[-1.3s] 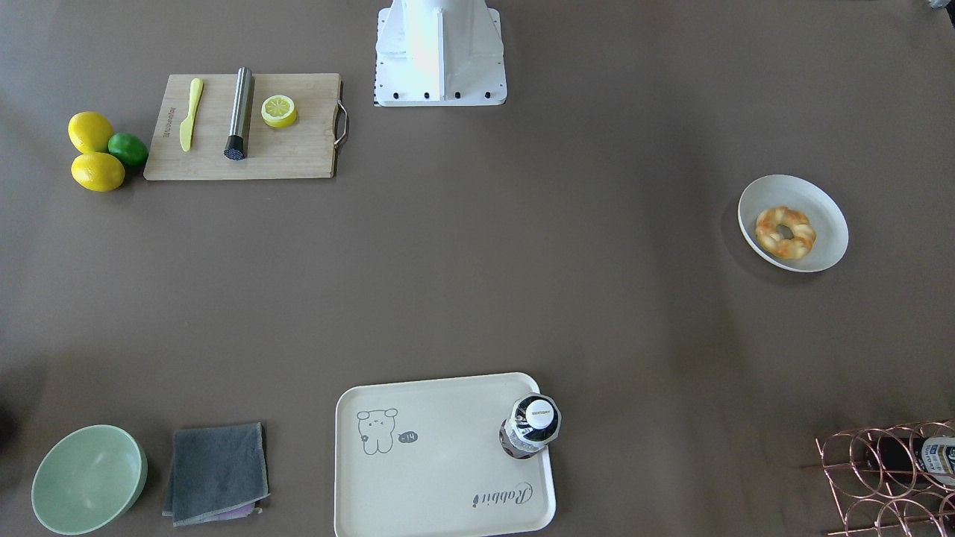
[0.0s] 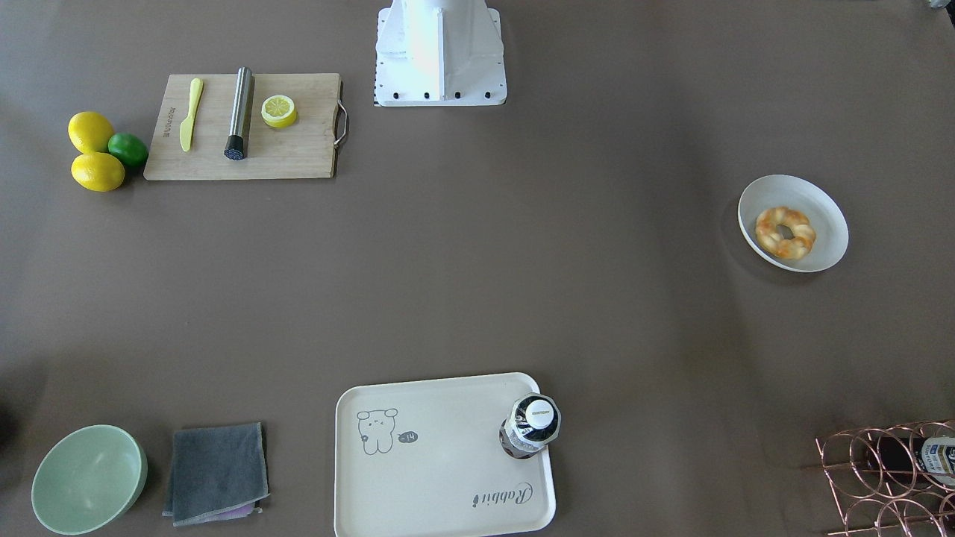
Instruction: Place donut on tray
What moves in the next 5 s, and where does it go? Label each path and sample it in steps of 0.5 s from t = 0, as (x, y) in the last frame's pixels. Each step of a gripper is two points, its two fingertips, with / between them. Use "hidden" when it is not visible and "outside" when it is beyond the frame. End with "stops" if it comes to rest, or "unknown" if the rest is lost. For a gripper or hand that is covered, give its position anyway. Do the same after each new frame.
robot's left gripper: outside outside outside outside outside outside outside outside/(939, 221) (909, 218)/(865, 216) (892, 226)/(850, 220) (877, 233)/(839, 228)

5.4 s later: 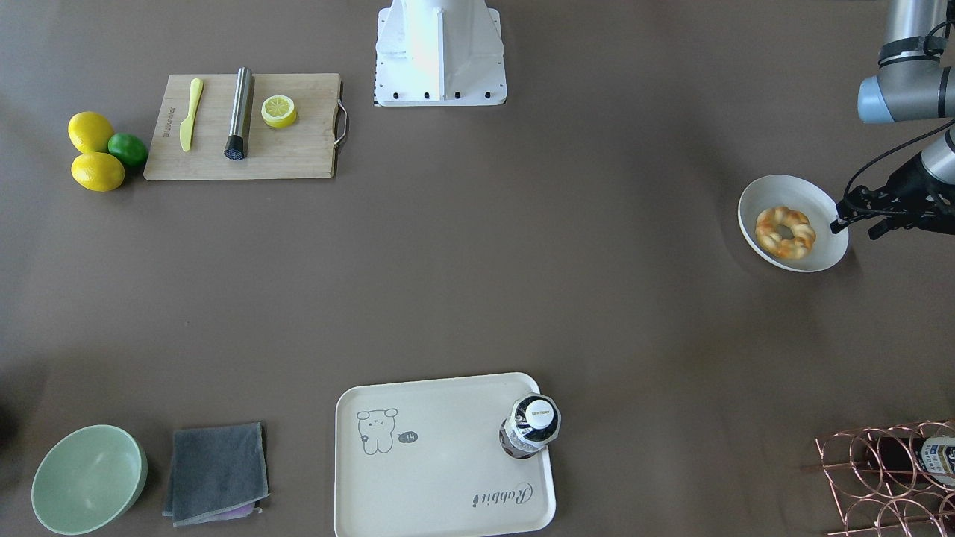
white bowl: (792, 224) (784, 221) (775, 219) (764, 218) (733, 232) (702, 246) (619, 251) (543, 248) (477, 236) (455, 232) (441, 229)
golden twisted donut: (785, 233) (776, 231) (767, 229) (756, 228) (727, 245) (698, 261) (617, 266) (544, 264) (480, 254) (458, 249) (444, 246)
robot's left gripper: (869, 236)/(834, 231) (853, 237)/(838, 234) (839, 235)/(838, 234) (820, 226)/(819, 226) (814, 226)/(814, 226) (766, 249)/(765, 249) (651, 251)/(649, 251) (588, 240)/(587, 240) (543, 230)/(542, 230) (513, 220)/(512, 220) (497, 215)/(496, 215)
robot's right gripper: outside outside outside outside outside outside outside (3, 231)/outside (120, 232)/(60, 243) (254, 231)/(196, 237) (338, 209)/(283, 214)

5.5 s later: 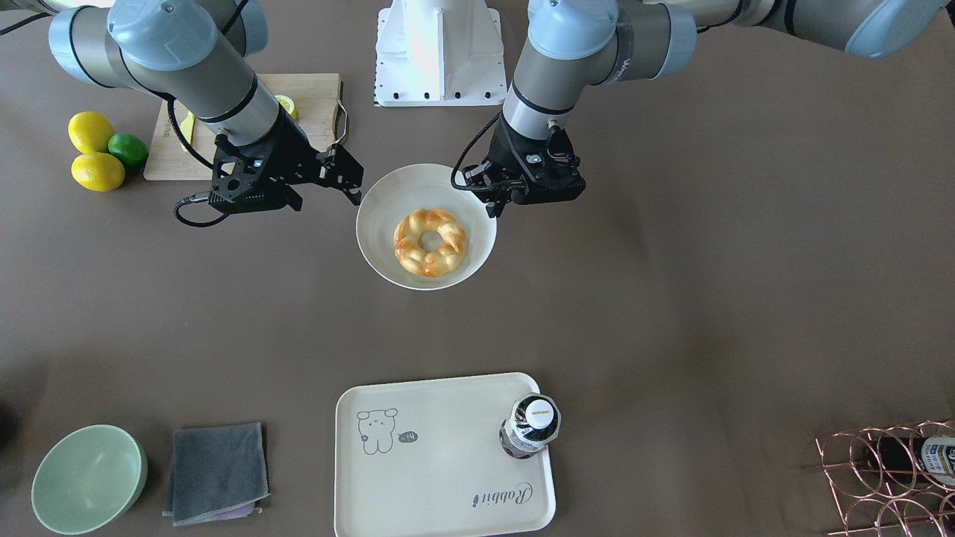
white bowl: (427, 227) (422, 224) (416, 222) (412, 220) (409, 224) (407, 229) (401, 236) (390, 245) (375, 270) (358, 296) (367, 363)
golden twisted donut: (430, 243) (425, 241) (419, 238) (415, 236) (412, 241) (410, 245) (404, 252) (393, 262) (378, 287) (361, 314) (372, 379)
robot's left gripper: (493, 216)/(491, 216) (486, 212)/(485, 212) (482, 211)/(480, 211) (481, 211)/(479, 211) (479, 212)/(478, 212) (480, 213)/(478, 213) (505, 208)/(457, 211) (512, 210)/(458, 213) (555, 231)/(501, 235) (667, 244)/(611, 247) (888, 248)/(822, 244)
robot's right gripper: (361, 201)/(307, 206) (363, 202)/(314, 207) (366, 210)/(328, 213) (366, 213)/(335, 216) (351, 217)/(350, 217) (347, 221)/(345, 221) (339, 226)/(337, 226) (328, 235)/(326, 235) (297, 234)/(295, 234) (283, 268)/(281, 268) (302, 339)/(300, 338)

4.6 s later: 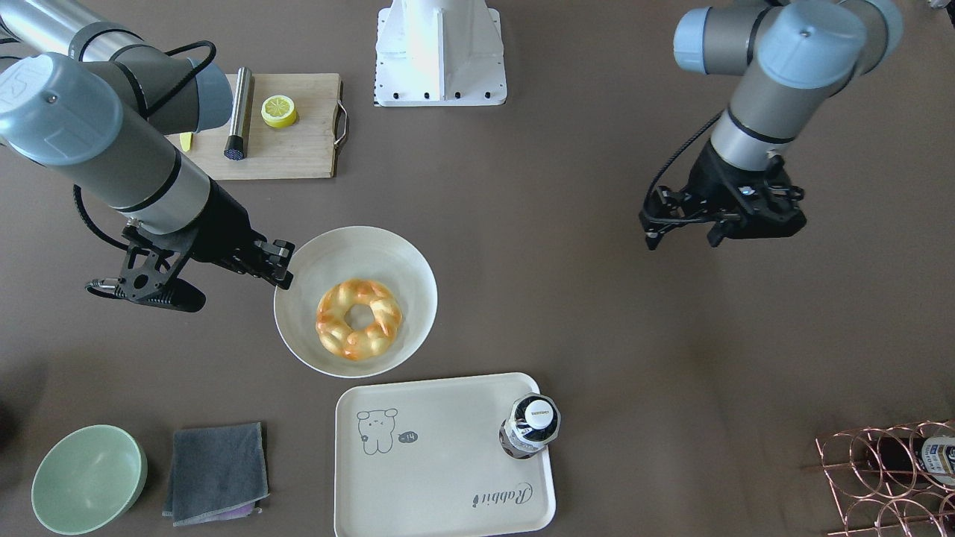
white bowl: (355, 301) (372, 370) (395, 407) (419, 443) (427, 458) stops
golden twisted donut: (358, 319) (376, 386) (397, 422) (418, 458) (426, 473) stops
robot's left gripper: (708, 244)/(651, 247) (927, 246)/(859, 240) outside outside outside outside outside outside outside outside outside
robot's right gripper: (289, 282)/(287, 282) (302, 358)/(300, 358) (340, 423)/(338, 423) (368, 424)/(367, 423) (375, 416)/(374, 415) (377, 420)/(347, 400) (284, 368)/(236, 342) (121, 300)/(61, 279) outside outside outside

